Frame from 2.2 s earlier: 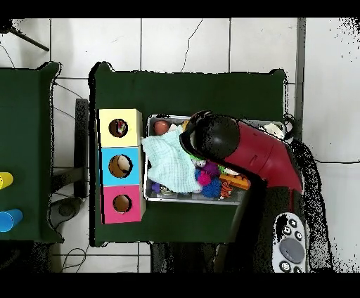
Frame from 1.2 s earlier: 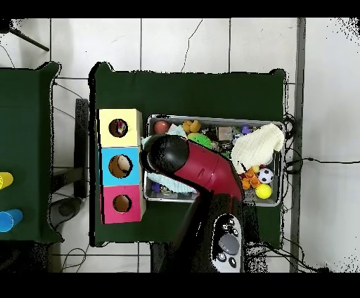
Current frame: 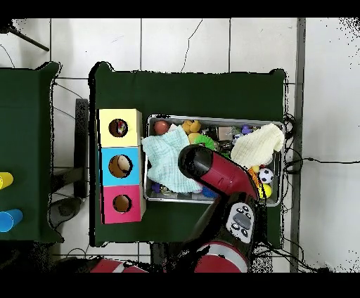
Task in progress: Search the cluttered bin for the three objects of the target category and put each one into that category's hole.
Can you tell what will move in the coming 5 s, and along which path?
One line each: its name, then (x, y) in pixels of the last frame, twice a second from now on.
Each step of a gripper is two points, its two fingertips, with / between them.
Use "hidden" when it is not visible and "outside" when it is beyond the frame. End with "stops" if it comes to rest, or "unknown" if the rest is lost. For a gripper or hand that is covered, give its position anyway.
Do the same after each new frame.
gripper: (205, 152)/(210, 162) (210, 150)/(214, 161) (198, 149)/(203, 161) (196, 148)/(201, 159) (192, 149)/(196, 160) (185, 155)/(190, 166) (177, 154)/(181, 164) (171, 152)/(175, 162) (175, 155)/(177, 162) (178, 158)/(178, 158) (181, 164)/(181, 164)

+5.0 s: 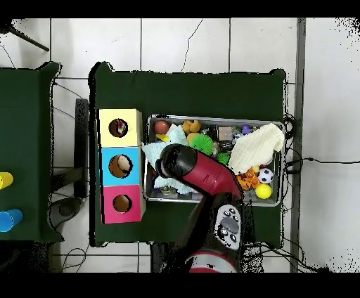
light blue cloth: (172, 161) (198, 166) (235, 154) (245, 152) (240, 150) (228, 151) (215, 153) (207, 153) (196, 155) (188, 160) (183, 165)
gripper: (182, 165)/(182, 165) (216, 161)/(216, 161) (253, 151)/(253, 151) (263, 149)/(263, 149) (256, 146)/(256, 146) (239, 149)/(239, 149) (225, 151)/(225, 151) (214, 148)/(214, 148) (197, 152)/(197, 152) (186, 159)/(186, 159) (182, 166)/(182, 166)

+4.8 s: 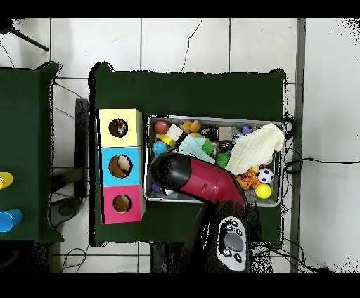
light blue cloth: (185, 162) (179, 169) (175, 169) (174, 170) stops
cream cloth: (255, 148) (255, 148) (255, 148) (255, 148) (255, 148) (255, 148) (255, 148) (254, 148) (250, 147) (244, 147) (243, 148)
green spiky ball: (200, 146) (200, 146) (200, 147) (200, 147) hidden (200, 147) (200, 147) (200, 147) (198, 147) (191, 148) (182, 151)
gripper: (183, 163)/(183, 163) (179, 171)/(180, 173) (178, 168)/(184, 178) (187, 162)/(193, 172) (209, 146)/(214, 157) (223, 138)/(228, 148) (237, 132)/(242, 142) (235, 132)/(239, 142) (215, 131)/(218, 141) (197, 133)/(201, 143) (186, 135)/(190, 145)

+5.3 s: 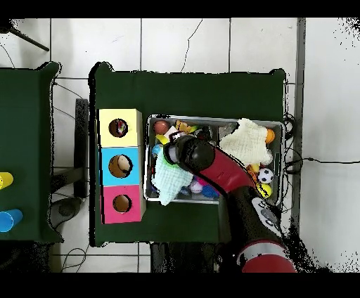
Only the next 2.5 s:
gripper: (176, 139)/(179, 149) (161, 149)/(165, 160) (186, 142)/(193, 152) (220, 125)/(226, 136) (251, 129)/(256, 140) (257, 140)/(262, 150)

